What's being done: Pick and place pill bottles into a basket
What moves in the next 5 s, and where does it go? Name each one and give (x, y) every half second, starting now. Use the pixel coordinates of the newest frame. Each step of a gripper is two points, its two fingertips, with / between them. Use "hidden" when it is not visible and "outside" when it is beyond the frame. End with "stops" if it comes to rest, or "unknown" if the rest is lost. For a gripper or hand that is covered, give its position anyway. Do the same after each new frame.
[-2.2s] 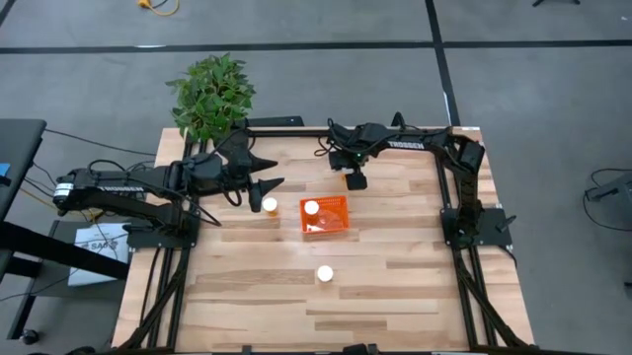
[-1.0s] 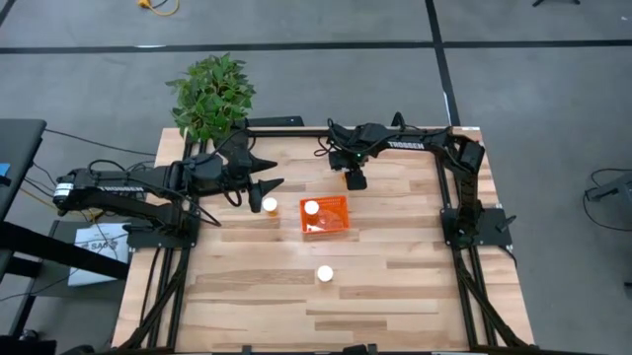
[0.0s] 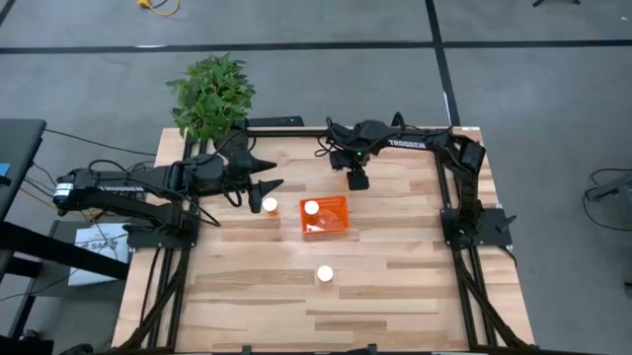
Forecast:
robot's right gripper: (351, 177)/(350, 166) (345, 174)/(344, 163) (342, 184)/(340, 173) (344, 193)/(341, 181) (342, 203)/(338, 191) (337, 208)/(332, 196) (334, 207)/(329, 194) (332, 207)/(327, 195) stops

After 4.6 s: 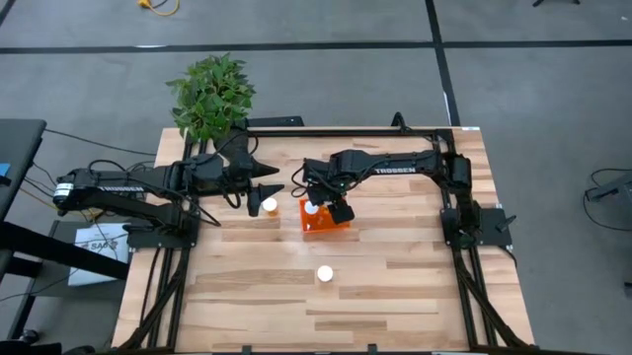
robot's left gripper: (280, 171)/(285, 185) (280, 171)/(285, 185) (280, 171)/(285, 185) (281, 170)/(286, 185) (281, 170)/(286, 185) (281, 170)/(286, 185) (281, 170)/(285, 185) (283, 177)/(286, 191) (281, 187)/(283, 202) (287, 224)/(285, 241) (304, 239)/(304, 257)
robot's right gripper: (330, 209)/(325, 197) (331, 211)/(327, 198) (334, 210)/(329, 198) (334, 212)/(329, 200) (335, 212)/(329, 200) (336, 216)/(330, 200) (338, 209)/(330, 192) (355, 185)/(353, 164) (395, 154)/(403, 136) (409, 154)/(415, 134) (421, 152)/(426, 130)

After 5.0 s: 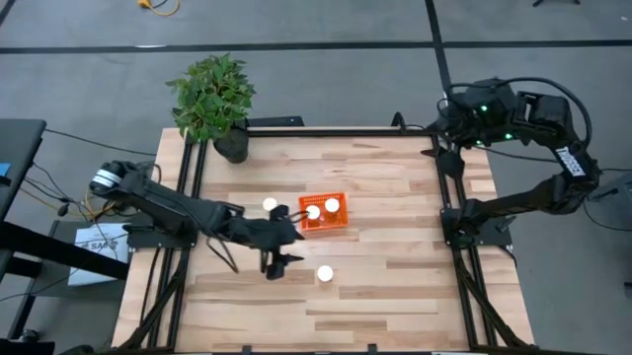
robot's left gripper: (304, 239)/(304, 257) (327, 254)/(326, 273) (339, 259)/(338, 277) (337, 261)/(339, 279) (329, 255)/(331, 273) (325, 253)/(327, 272) (326, 254)/(327, 273) (326, 260)/(326, 278) (326, 260)/(326, 277) (331, 263)/(331, 281) (327, 270)/(327, 287)

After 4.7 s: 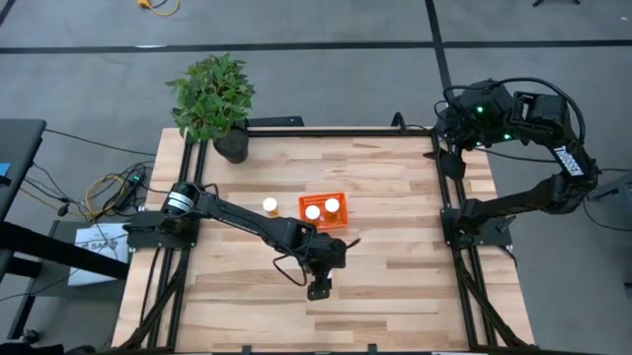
robot's left gripper: (331, 269)/(332, 287) (329, 268)/(327, 285) (330, 250)/(328, 268) (329, 257)/(326, 274) (330, 259)/(328, 277) (330, 261)/(328, 280) (330, 261)/(328, 279) (327, 262)/(326, 281) (327, 263)/(325, 286) (329, 262)/(326, 285) (333, 265)/(330, 288)

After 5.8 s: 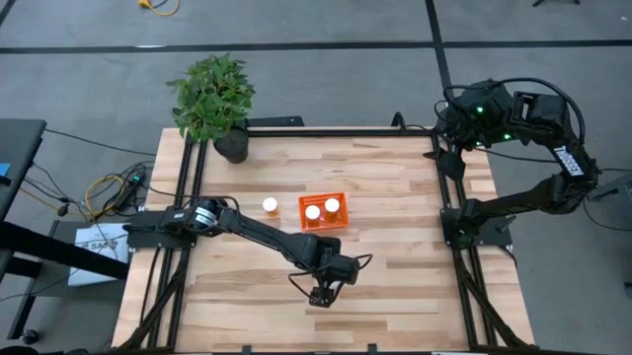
robot's left gripper: (334, 268)/(330, 291) (335, 272)/(330, 294) (335, 271)/(331, 290) (334, 272)/(331, 287) (334, 271)/(332, 285) (341, 248)/(341, 263) (325, 223)/(326, 238) (332, 212)/(330, 226) (334, 211)/(331, 224) (335, 208)/(331, 221) (326, 208)/(322, 221)

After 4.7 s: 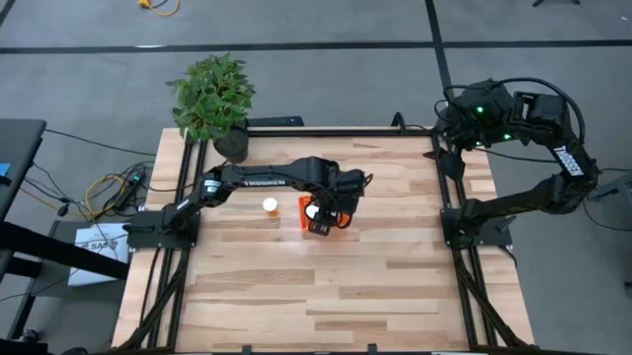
robot's left gripper: (335, 207)/(331, 220) (322, 207)/(317, 220) (329, 209)/(325, 222) (334, 211)/(329, 224) (332, 211)/(327, 224) (331, 207)/(326, 220) (329, 209)/(324, 221) (330, 207)/(325, 219) (329, 206)/(323, 221) (308, 196)/(303, 212) (288, 196)/(287, 213)

